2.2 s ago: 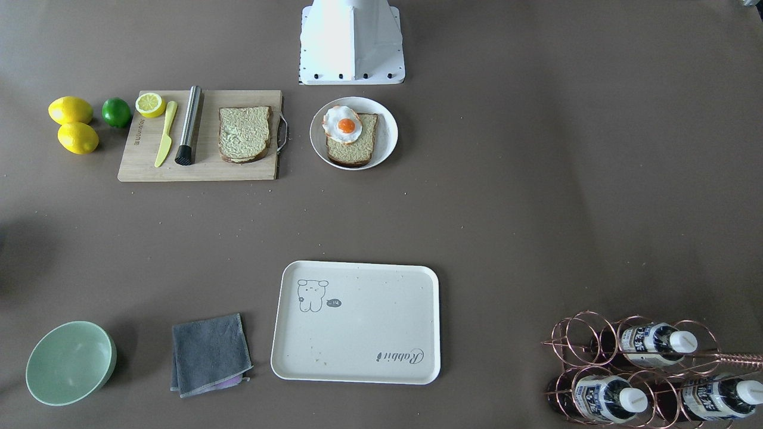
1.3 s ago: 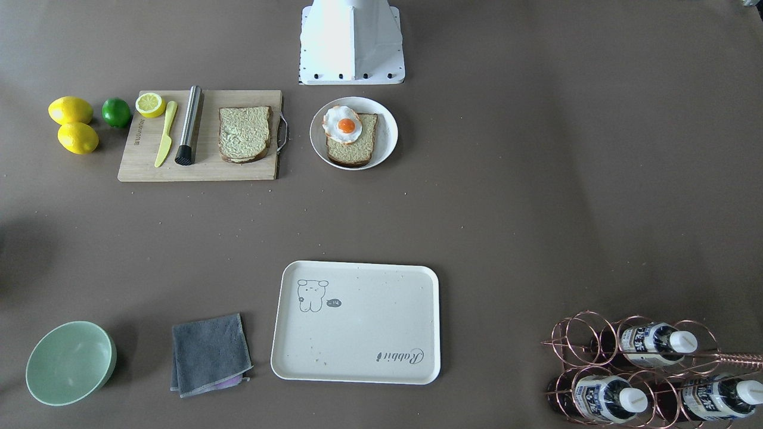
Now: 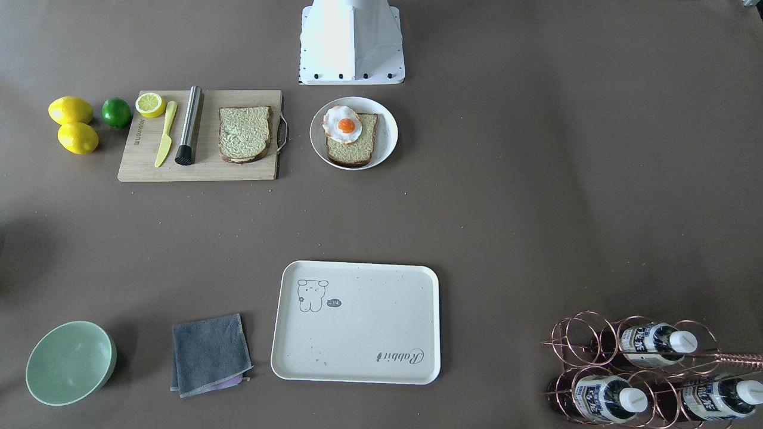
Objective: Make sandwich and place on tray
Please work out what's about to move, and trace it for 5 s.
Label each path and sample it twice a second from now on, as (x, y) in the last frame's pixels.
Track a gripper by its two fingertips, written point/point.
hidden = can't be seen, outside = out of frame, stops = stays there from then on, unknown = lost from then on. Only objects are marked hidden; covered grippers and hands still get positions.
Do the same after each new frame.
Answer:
robot's left gripper: outside outside outside outside/(722, 179) (683, 198)/(636, 185) (564, 188)/(522, 176) (530, 187)/(488, 174) stops
robot's right gripper: outside outside outside outside (50, 148)/outside (165, 148)/(124, 152) (214, 120)/(177, 128) (225, 111)/(200, 118) (231, 113)/(210, 119) (233, 118)/(215, 123) (230, 118)/(225, 120)

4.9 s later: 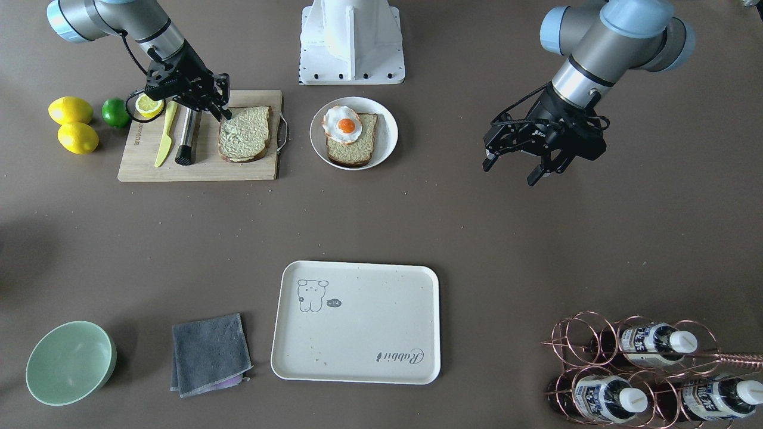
plain bread slice: (246, 133) (251, 127) (257, 121) (282, 119) (320, 119) (349, 120) (351, 123) (353, 126) stops
robot's right gripper: (231, 118)/(222, 121) (231, 114)/(229, 115) (235, 100)/(233, 101) (274, 99)/(272, 100) (323, 98)/(321, 98) (332, 97)/(330, 98) (337, 99)/(336, 100) (338, 103)/(336, 104) (338, 105)/(336, 106) (340, 107)/(339, 107) (344, 109)/(330, 113)

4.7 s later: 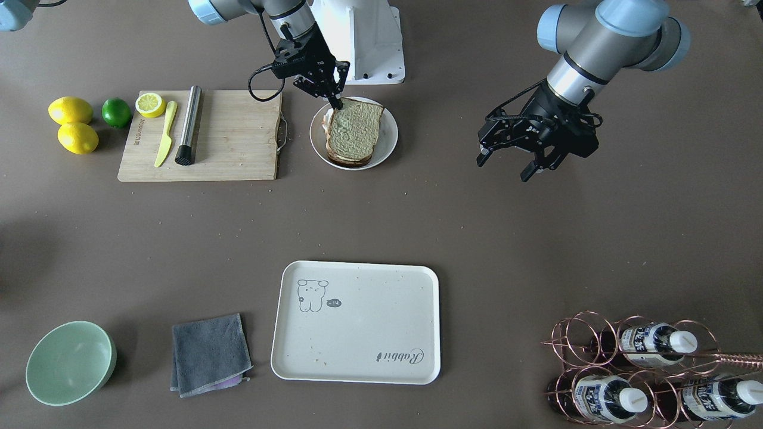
plain bread slice: (355, 130) (356, 131) (356, 131) (356, 131) (356, 131) (356, 131) (356, 131) (353, 131) (348, 130) (348, 163) (349, 210)
white round plate: (354, 132) (354, 132) (354, 132) (354, 132) (354, 132) (354, 132) (354, 132) (351, 132) (347, 132) (347, 165) (348, 211)
dark-crusted bread slice: (352, 139) (352, 139) (352, 139) (352, 139) (352, 139) (352, 139) (352, 139) (349, 139) (345, 138) (344, 171) (346, 217)
fried egg: (342, 124) (342, 124) (342, 124) (342, 124) (342, 124) (342, 124) (342, 124) (339, 123) (334, 123) (333, 155) (333, 200)
robot's left gripper: (519, 182)/(478, 168) (515, 180)/(474, 166) (480, 166)/(441, 155) (431, 145)/(397, 136) (416, 137)/(385, 130) (406, 142)/(385, 137) (402, 146)/(388, 143) (398, 143)/(387, 141) (388, 139)/(387, 139) (383, 145)/(382, 144) (397, 182)/(395, 182)
robot's right gripper: (341, 108)/(339, 109) (338, 118)/(312, 124) (277, 160)/(234, 164) (149, 186)/(96, 193) (28, 170)/outside outside outside outside outside outside outside

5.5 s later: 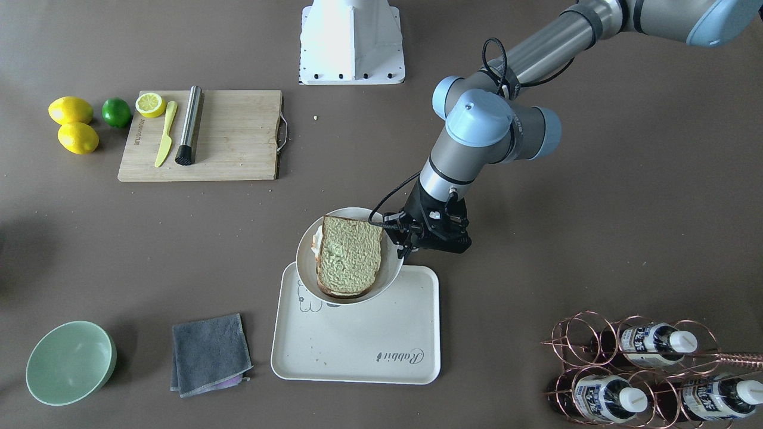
plain bread slice: (351, 255) (352, 295) (353, 325) stops
white round plate: (349, 255) (351, 293) (352, 322) stops
dark-crusted bread slice: (347, 261) (350, 299) (352, 328) stops
fried egg: (334, 243) (335, 279) (336, 306) stops
robot's left gripper: (401, 257)/(400, 257) (397, 317)/(396, 317) (415, 328)/(402, 326) (459, 310)/(412, 299) (526, 229)/(481, 216) (652, 176)/(604, 164) outside/(726, 149) outside outside outside outside

